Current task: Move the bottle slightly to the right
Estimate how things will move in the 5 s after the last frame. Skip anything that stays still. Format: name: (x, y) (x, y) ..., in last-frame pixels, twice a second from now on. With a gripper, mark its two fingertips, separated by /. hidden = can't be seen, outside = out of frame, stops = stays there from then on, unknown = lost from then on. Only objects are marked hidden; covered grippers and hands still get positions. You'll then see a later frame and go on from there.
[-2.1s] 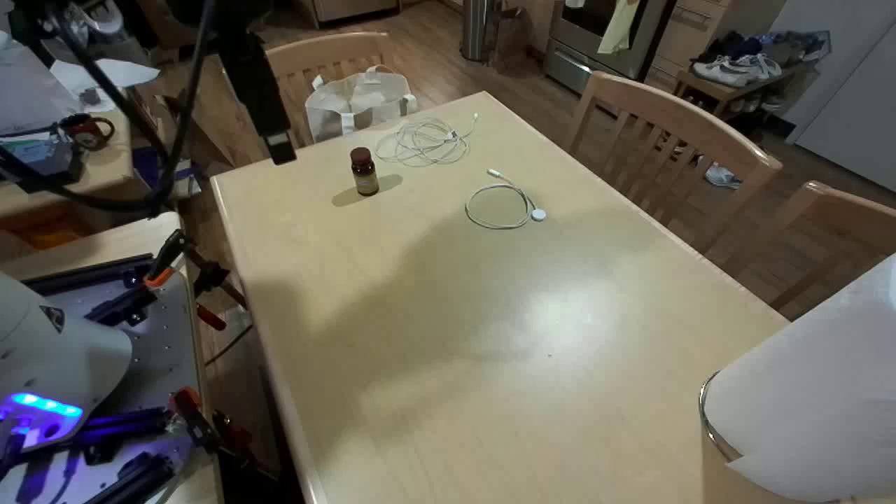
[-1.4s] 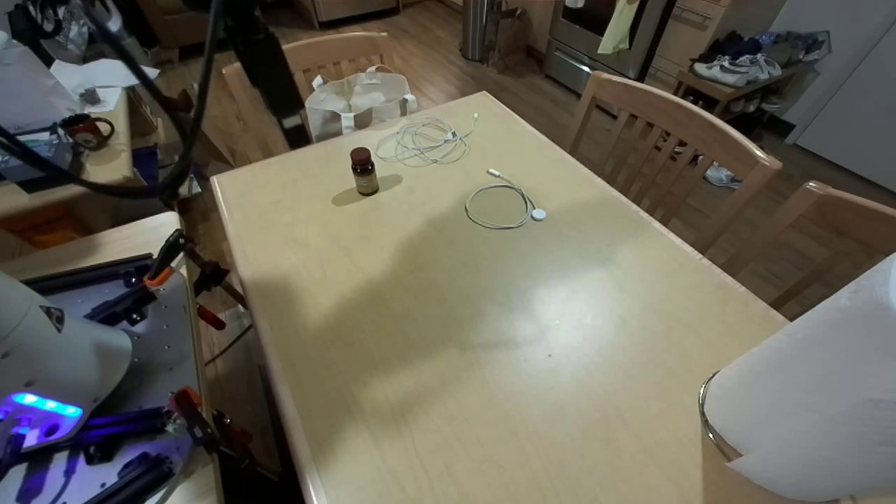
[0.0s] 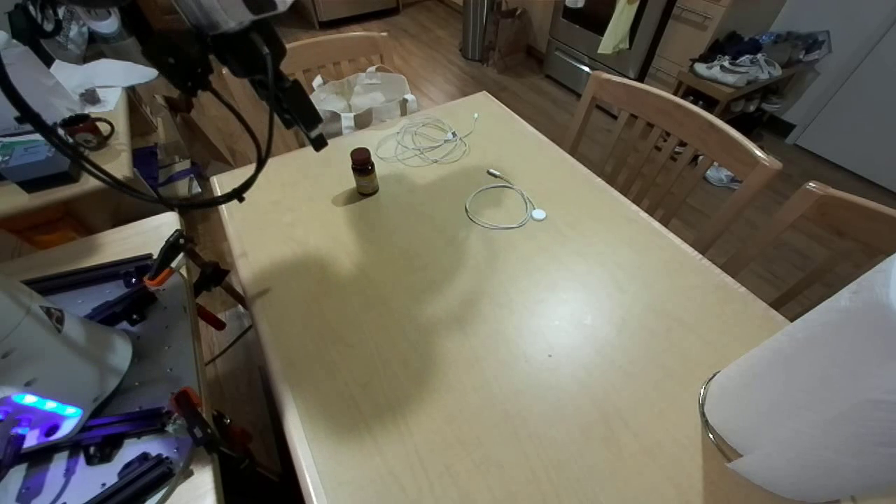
gripper: (322, 146)/(296, 126) (314, 151)/(290, 131) (304, 150)/(294, 128) (301, 152)/(304, 130) (289, 116)/(308, 103) (272, 82)/(299, 80) (269, 85)/(301, 79) (264, 89)/(302, 84) (271, 75)/(304, 62) (287, 73)/(311, 61) (291, 86)/(315, 73)

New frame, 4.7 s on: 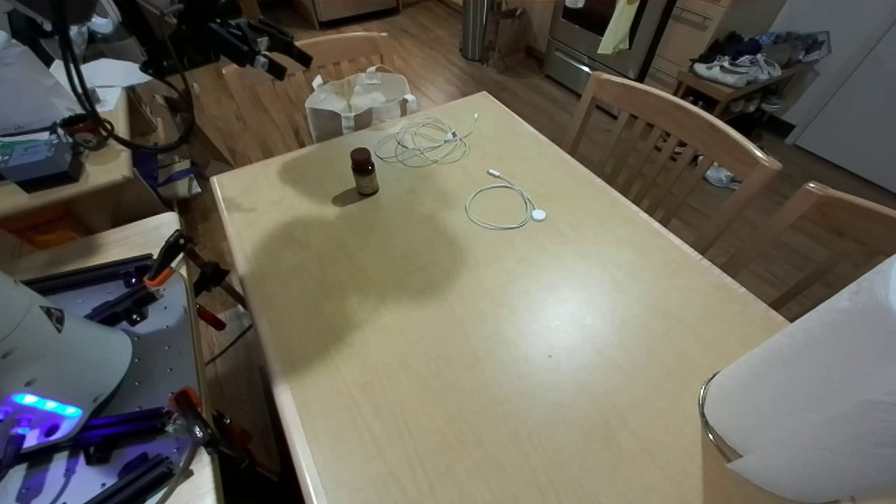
gripper: (287, 72)/(311, 60) (297, 104)/(318, 89) (310, 132)/(321, 112) (337, 161)/(346, 147) (357, 162)/(364, 151) (337, 181)/(353, 175) (339, 179)/(359, 172) (345, 191)/(368, 182) (352, 199)/(369, 190) (359, 199)/(364, 196) (353, 203)/(363, 199)

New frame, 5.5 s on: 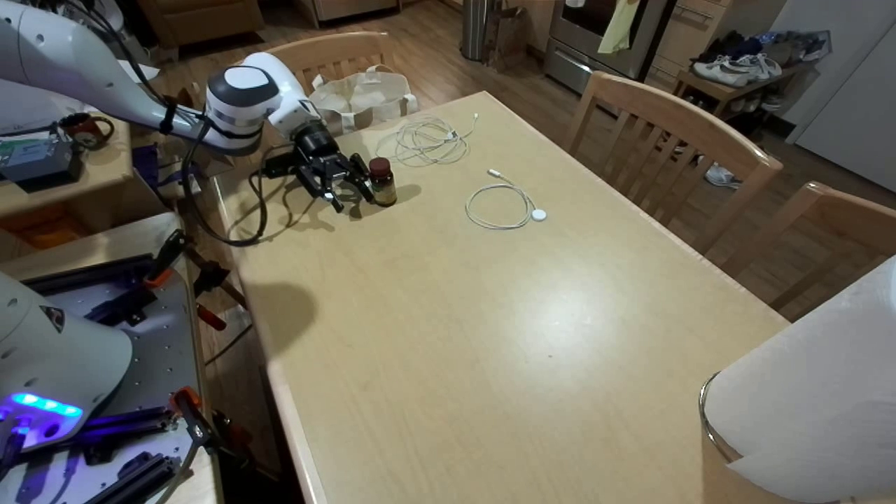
brown pill bottle with dark red cap: (382, 182) (391, 178) (391, 178) (393, 182) (395, 186) (396, 205) (392, 252) (382, 285) (373, 286) (365, 287) (364, 287)
gripper: (341, 209)/(368, 199) (358, 189)/(380, 171) (362, 188)/(383, 169) (372, 187)/(393, 170) (387, 187)/(399, 176) (389, 202)/(404, 191) (382, 250)/(405, 241) (362, 300)/(392, 293) (352, 303)/(383, 297) (333, 288)/(373, 277) (334, 264)/(376, 244)

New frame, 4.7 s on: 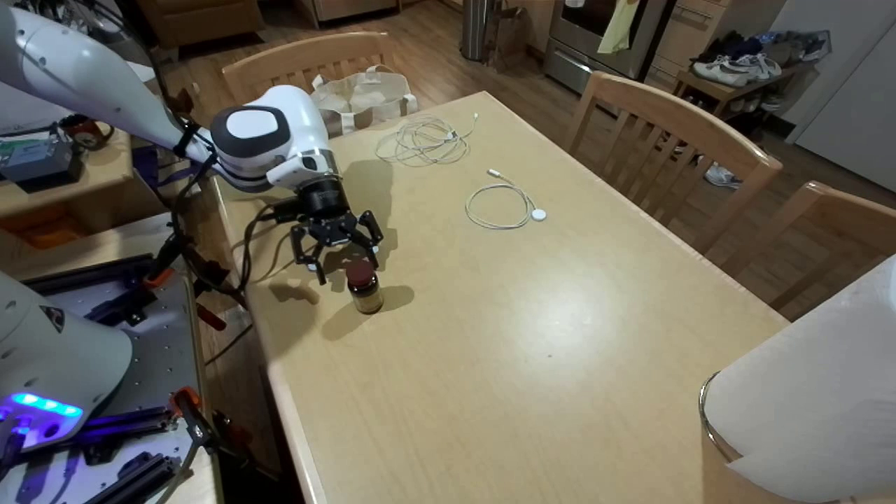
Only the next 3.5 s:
gripper: (325, 283)/(372, 269) (339, 239)/(375, 213) (348, 208)/(371, 175) (333, 182)/(340, 150) (324, 146)/(314, 122) (315, 86)/(295, 66) (339, 165)/(324, 146) (340, 189)/(325, 174)

